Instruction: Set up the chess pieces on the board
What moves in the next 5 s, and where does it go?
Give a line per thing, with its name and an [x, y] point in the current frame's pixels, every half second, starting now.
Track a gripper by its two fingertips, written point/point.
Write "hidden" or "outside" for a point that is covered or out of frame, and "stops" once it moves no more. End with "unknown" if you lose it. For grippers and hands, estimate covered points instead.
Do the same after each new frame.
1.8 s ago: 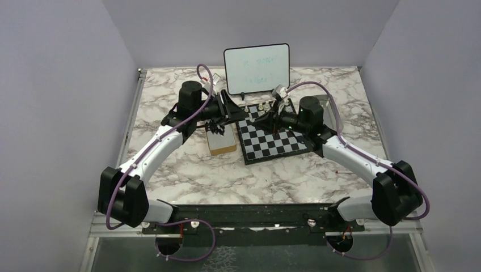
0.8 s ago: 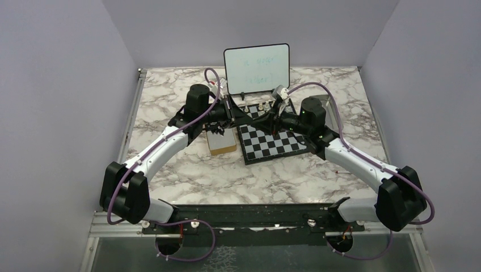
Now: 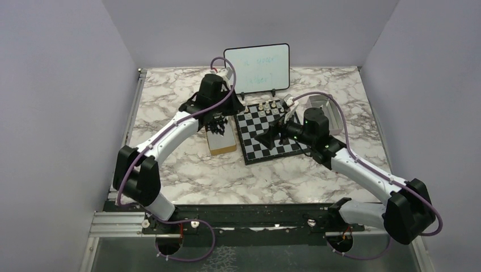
robot's left gripper: [243, 108]/[244, 108] [242, 110]/[243, 111] [242, 114]/[243, 114] [241, 115]/[242, 115] [239, 115]/[243, 115] [240, 110]/[247, 110] [236, 94]/[253, 95] [218, 116]/[239, 120] [205, 127]/[226, 134] stops
robot's right gripper: [255, 136]/[268, 124] [266, 136]/[282, 126] [268, 137]/[285, 128] [269, 138]/[286, 129] [269, 139]/[286, 130] [268, 139]/[285, 132] [272, 125]/[293, 123] [295, 110]/[316, 113] [323, 109]/[330, 111] [323, 103]/[328, 104] [320, 104]/[324, 105]

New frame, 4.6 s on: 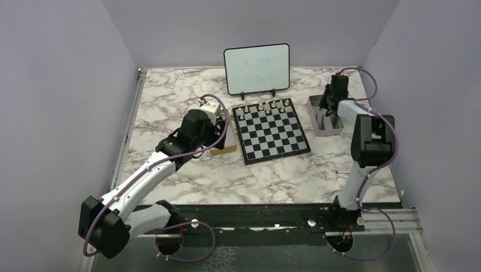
white chess pawn: [319, 118] [319, 118] [319, 118] [319, 118] hidden [298, 104] [286, 109] [270, 116] stops
robot's left gripper: [203, 129]/[225, 136] [203, 129]/[224, 136] [203, 129]/[225, 136] [203, 129]/[224, 136] [203, 130]/[224, 137] [213, 124]/[232, 130] [235, 110]/[248, 112] [259, 111]/[264, 110] [265, 110]/[269, 108] [266, 111]/[270, 110] [269, 113]/[270, 113]
robot's right gripper: [322, 103]/[327, 105] [320, 104]/[324, 105] [319, 106]/[324, 107] [320, 106]/[323, 107] [322, 105]/[325, 106] [314, 99]/[316, 100] [278, 114]/[279, 112] [270, 118]/[271, 115] stops

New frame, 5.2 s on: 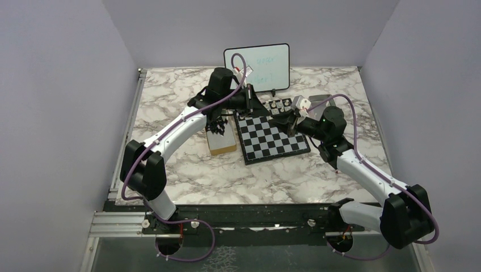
robot's left gripper: [269, 113]/[269, 113] [266, 109]/[266, 109] [252, 100]/[252, 100] [255, 107]/[255, 107] [255, 110]/[255, 110] [255, 111]/[255, 111] [255, 111]/[255, 111] [254, 111]/[256, 111] [252, 112]/[257, 113] [250, 99]/[258, 101] [240, 110]/[260, 116]
robot's right gripper: [269, 119]/[270, 116] [268, 126]/[277, 114] [280, 125]/[298, 118] [286, 126]/[305, 124] [287, 125]/[307, 124] [288, 126]/[308, 124] [289, 126]/[310, 124] [290, 126]/[310, 124] [289, 126]/[310, 124] [288, 126]/[308, 126] [292, 115]/[313, 116]

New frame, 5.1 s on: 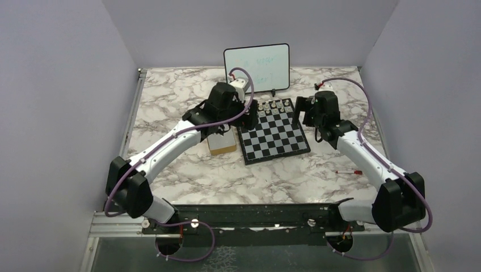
white chess pawn: hidden [322, 126] [322, 126] [322, 126] [322, 126] [321, 125] [321, 122] [320, 115] [313, 106] [282, 109] [262, 110]
robot's left gripper: [238, 115]/[258, 121] [224, 133]/[243, 141] [215, 128]/[235, 136] [211, 128]/[231, 137] [210, 126]/[231, 135] [210, 126]/[231, 135] [210, 126]/[231, 135] [211, 127]/[231, 135] [229, 127]/[247, 131] [239, 117]/[256, 120] [250, 112]/[264, 114]
robot's right gripper: [295, 114]/[315, 115] [321, 108]/[332, 111] [325, 111]/[330, 112] [316, 111]/[320, 112] [315, 113]/[318, 114] [318, 116]/[321, 117] [318, 117]/[321, 118] [322, 114]/[323, 114] [315, 102]/[316, 102] [271, 108]/[272, 108] [262, 105]/[263, 106]

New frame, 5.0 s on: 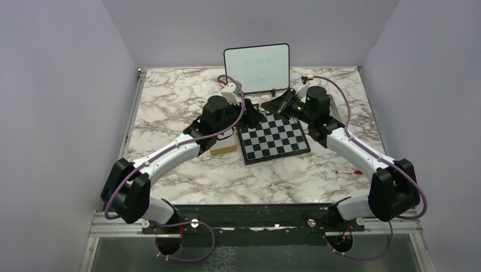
white chess pawn: [262, 110] [263, 109] [264, 108] [264, 108] [264, 113] [265, 120] [263, 127] [262, 134] [262, 136] [266, 170] [265, 184]
robot's left gripper: [250, 112]/[263, 115] [254, 109]/[266, 111] [256, 110]/[268, 113] [258, 108]/[271, 111] [266, 112]/[269, 113] [263, 123]/[265, 126] [262, 132]/[263, 135] [262, 136]/[263, 139] [262, 136]/[263, 139] [258, 133]/[260, 137] [245, 131]/[252, 137]
robot's right gripper: [262, 105]/[263, 105] [263, 102]/[264, 103] [265, 105]/[265, 105] [265, 104]/[266, 105] [264, 108]/[266, 109] [270, 114]/[275, 114] [267, 126]/[269, 125] [264, 128]/[266, 128] [263, 129]/[263, 129] [262, 123]/[263, 123] [270, 145]/[273, 145]

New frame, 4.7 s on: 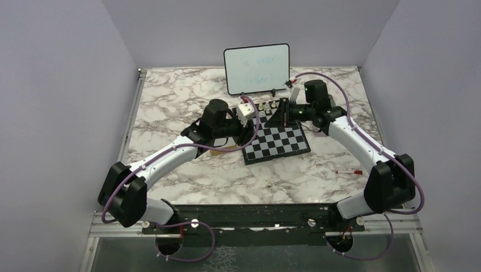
white chess pawn: [268, 184] [265, 184] [265, 183] [265, 183] hidden hidden hidden hidden [260, 144] stops
robot's left gripper: [255, 130]/[259, 136] [232, 127]/[242, 133] [238, 143]/[247, 149] [245, 162]/[255, 170] [257, 175]/[267, 185] [261, 179]/[266, 183] [260, 178]/[263, 180] [252, 148]/[255, 149] [256, 145]/[258, 147] stops
robot's right gripper: [265, 125]/[267, 125] [268, 161]/[271, 160] [275, 159]/[280, 160] [288, 126]/[295, 129] [293, 122]/[299, 125] [293, 126]/[300, 129] [287, 132]/[293, 134] [275, 132]/[279, 133] [266, 134]/[269, 135] [259, 142]/[260, 142] [259, 142]/[260, 142]

